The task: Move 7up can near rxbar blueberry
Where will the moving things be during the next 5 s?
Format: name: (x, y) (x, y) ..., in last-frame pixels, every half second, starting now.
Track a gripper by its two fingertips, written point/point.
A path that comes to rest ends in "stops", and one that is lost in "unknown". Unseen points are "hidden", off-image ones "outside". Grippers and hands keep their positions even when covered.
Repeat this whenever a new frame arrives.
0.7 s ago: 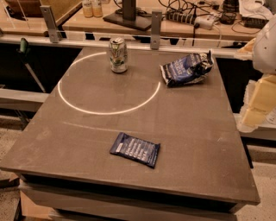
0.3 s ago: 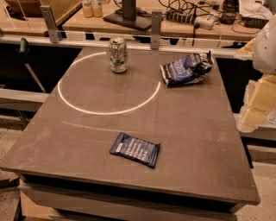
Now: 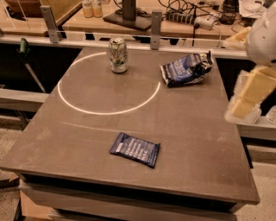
silver and green 7up can: (118, 55) (118, 55) (118, 55) (118, 55) (118, 55) (118, 55) (118, 55) (118, 55) (118, 54) (121, 52) (132, 52)
robot gripper: (230, 118)/(224, 44) (194, 95)/(201, 23) (181, 84)/(193, 12) (177, 80)/(194, 9) (163, 74)/(188, 20) (147, 73)/(169, 34) (132, 71)/(153, 40) (118, 70)/(138, 42) (111, 64)/(125, 45) (110, 57)/(118, 44) (121, 57)/(129, 43)

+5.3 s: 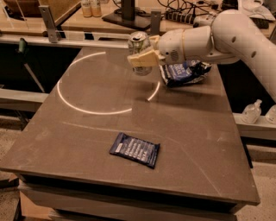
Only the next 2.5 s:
silver and green 7up can: (140, 54) (143, 73) (144, 93) (145, 108) (145, 113) (146, 112)
robot gripper: (129, 60)/(138, 44) (132, 81)/(141, 62) (133, 102)/(142, 82) (133, 116)/(143, 97) (133, 121)/(144, 102) (136, 126)/(147, 103)

